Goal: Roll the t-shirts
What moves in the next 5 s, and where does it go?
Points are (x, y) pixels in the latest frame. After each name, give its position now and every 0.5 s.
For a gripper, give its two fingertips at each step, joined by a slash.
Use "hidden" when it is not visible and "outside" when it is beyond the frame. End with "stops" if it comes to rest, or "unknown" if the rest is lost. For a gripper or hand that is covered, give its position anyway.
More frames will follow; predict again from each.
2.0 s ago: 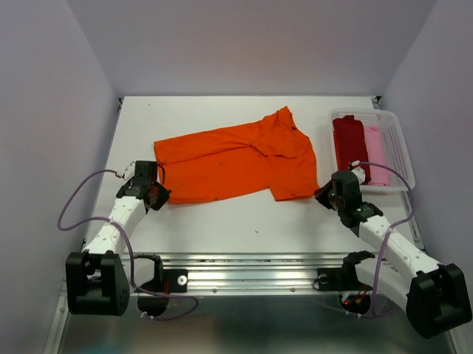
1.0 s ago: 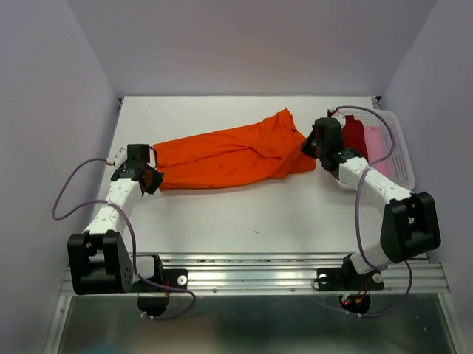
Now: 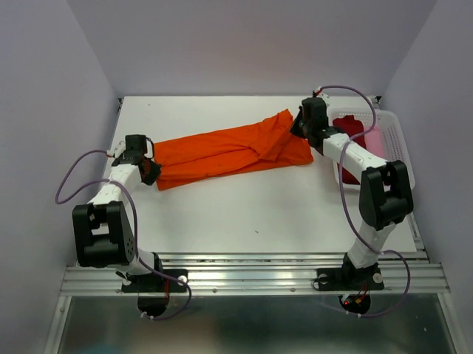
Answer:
robot's left gripper: (157, 176)/(157, 176) (158, 174)/(158, 174) (161, 199)/(161, 199) (160, 196)/(160, 196) (162, 183)/(162, 183) (161, 175)/(161, 175) (159, 175)/(159, 175) (159, 174)/(159, 174) (145, 171)/(158, 156) (172, 161)/(189, 150) (178, 168)/(195, 158)
robot's right gripper: (294, 126)/(294, 126) (292, 123)/(292, 123) (308, 142)/(308, 142) (307, 140)/(307, 140) (297, 125)/(297, 125) (297, 121)/(297, 121) (295, 122)/(295, 122) (293, 116)/(293, 116) (285, 123)/(299, 127) (276, 141)/(286, 145) (270, 142)/(279, 146)

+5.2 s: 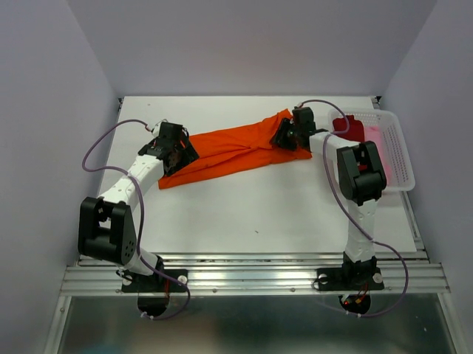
orange t-shirt: (236, 150) (236, 150) (236, 150) (236, 150) (236, 150) (236, 150) (236, 150) (236, 150) (233, 153) (227, 160) (226, 161)
robot's left gripper: (178, 168)/(195, 158) (178, 168)/(194, 159) (179, 170)/(196, 160) (181, 174)/(198, 166) (170, 179)/(186, 169) (170, 180)/(186, 170) (169, 174)/(185, 165) (169, 149)/(184, 141) (167, 164)/(182, 156) (182, 194)/(198, 185) (170, 173)/(187, 163)
robot's right gripper: (270, 142)/(277, 145) (270, 138)/(272, 139) (260, 119)/(264, 122) (257, 126)/(263, 128) (222, 162)/(226, 162) (213, 155)/(218, 155) (212, 148)/(218, 148) (273, 145)/(279, 147) (278, 146)/(284, 148) (267, 129)/(274, 131) (233, 155)/(241, 154)

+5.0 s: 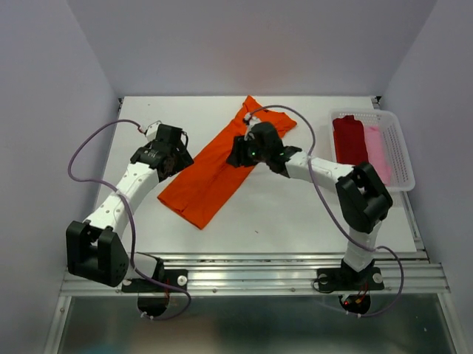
orange t-shirt: (226, 161) (231, 164) (240, 166) (254, 165) (254, 165) (254, 165) (254, 165) (256, 167) (256, 162) (257, 156) (257, 153)
robot's left gripper: (169, 172)/(186, 163) (165, 174)/(183, 164) (171, 178)/(188, 169) (194, 188)/(212, 183) (204, 221)/(221, 216) (213, 224)/(224, 220) (220, 223)/(223, 222) (224, 225)/(224, 225) (228, 222)/(228, 222) (236, 192)/(236, 192) (235, 182)/(235, 182)
robot's right gripper: (227, 160)/(236, 159) (216, 195)/(224, 193) (250, 194)/(258, 194) (280, 187)/(290, 188) (279, 220)/(289, 224) (271, 223)/(277, 225) (270, 226)/(275, 228) (276, 229)/(276, 229) (283, 222)/(283, 222) (280, 199)/(280, 199) (280, 192)/(280, 192)

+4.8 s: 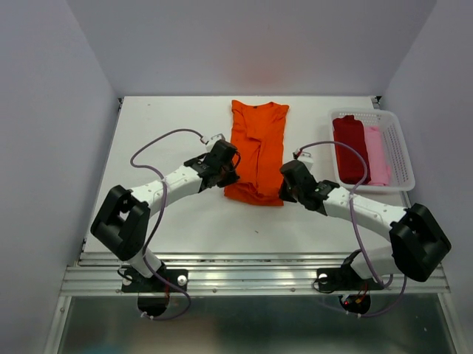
orange t-shirt: (257, 153) (257, 156) (257, 161) (257, 166) (258, 170) (258, 167) (258, 163) (258, 159) stops
robot's left gripper: (236, 179)/(236, 179) (231, 196)/(231, 196) (231, 217)/(231, 217) (230, 215)/(230, 215) (232, 231)/(232, 231) (235, 221)/(235, 221) (235, 210)/(235, 210) (232, 203)/(232, 203) (233, 199)/(233, 199) (221, 194)/(239, 185) (226, 194)/(226, 194)
robot's right gripper: (280, 191)/(280, 191) (279, 205)/(279, 205) (278, 220)/(278, 220) (282, 218)/(282, 218) (284, 229)/(284, 229) (287, 221)/(287, 221) (286, 213)/(286, 213) (286, 209)/(286, 209) (285, 204)/(285, 204) (276, 186)/(293, 188) (281, 204)/(281, 204)

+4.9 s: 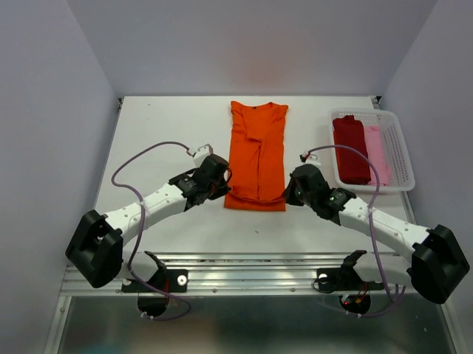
orange t-shirt: (257, 157) (257, 157) (257, 157) (257, 157) (257, 157) (257, 157) (257, 157) (257, 157) (257, 158) (254, 165) (253, 169)
robot's left gripper: (227, 188)/(227, 188) (227, 204)/(227, 204) (231, 199)/(231, 199) (239, 192)/(239, 192) (234, 188)/(234, 188) (230, 184)/(230, 184) (214, 204)/(229, 198) (223, 205)/(231, 201) (228, 203)/(228, 203) (227, 218)/(227, 218) (221, 223)/(230, 218)
robot's right gripper: (283, 194)/(283, 194) (276, 211)/(276, 211) (268, 195)/(268, 195) (271, 181)/(271, 181) (276, 186)/(276, 186) (277, 189)/(277, 189) (280, 204)/(294, 207) (278, 207)/(289, 210) (284, 210)/(284, 210) (287, 220)/(287, 220) (284, 219)/(293, 222)

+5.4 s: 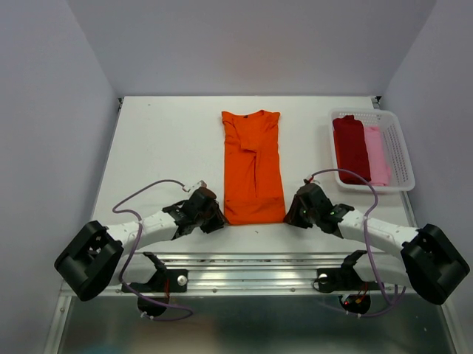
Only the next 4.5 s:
robot's left gripper: (223, 224)/(228, 222) (227, 223)/(227, 223) (227, 224)/(227, 224) (227, 224)/(227, 224) (227, 216)/(227, 216) (225, 203)/(225, 203) (225, 192)/(225, 192) (220, 186)/(229, 180) (226, 169)/(226, 169) (238, 187)/(238, 187)
robot's right gripper: (284, 219)/(287, 220) (279, 218)/(286, 220) (283, 219)/(283, 219) (287, 220)/(287, 220) (286, 209)/(286, 209) (285, 202)/(285, 202) (283, 198)/(283, 198) (278, 187)/(286, 189) (282, 179)/(282, 179) (277, 189)/(277, 189)

